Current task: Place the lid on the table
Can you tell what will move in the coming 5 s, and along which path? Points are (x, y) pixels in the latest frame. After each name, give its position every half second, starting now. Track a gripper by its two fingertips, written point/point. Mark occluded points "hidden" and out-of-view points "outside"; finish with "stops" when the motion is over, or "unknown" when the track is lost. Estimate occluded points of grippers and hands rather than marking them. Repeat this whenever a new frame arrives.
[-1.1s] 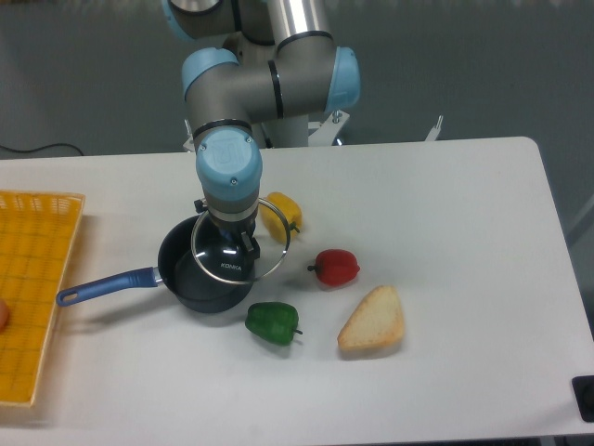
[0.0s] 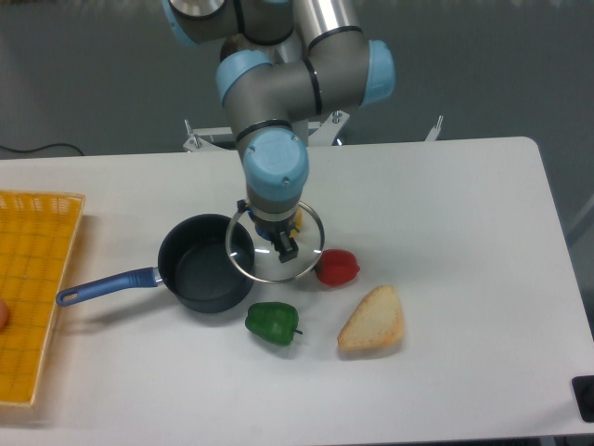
glass lid with blue knob: (275, 240) (313, 234) (344, 231) (370, 232) (387, 231) (404, 231) (414, 232) (415, 236) (416, 241) stops
gripper: (274, 241)/(264, 218) (312, 235)/(302, 212) (344, 230)/(335, 208) (374, 234)/(364, 212) (395, 236)/(386, 214) (412, 230)/(404, 209) (414, 232)/(406, 211) (417, 238)/(408, 217) (418, 242)/(410, 221) stops

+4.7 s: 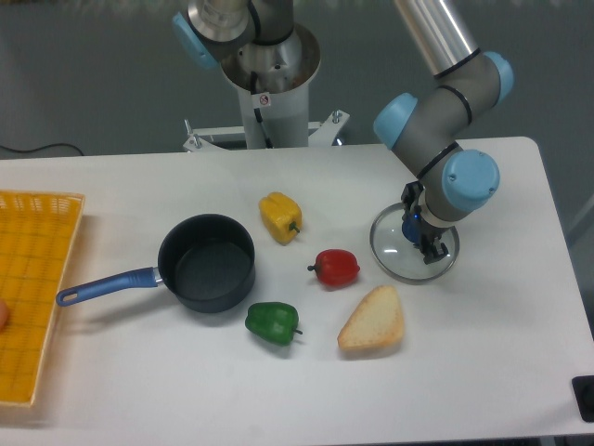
gripper: (416, 243)/(408, 222) (416, 243)/(408, 222) (416, 244)/(407, 221) (416, 245)/(407, 220) (417, 247)/(406, 219) (419, 250)/(406, 217) (419, 251)/(407, 216) (421, 246)/(407, 210) (428, 244)/(411, 202) (436, 259)/(412, 217) (443, 283)/(418, 241)

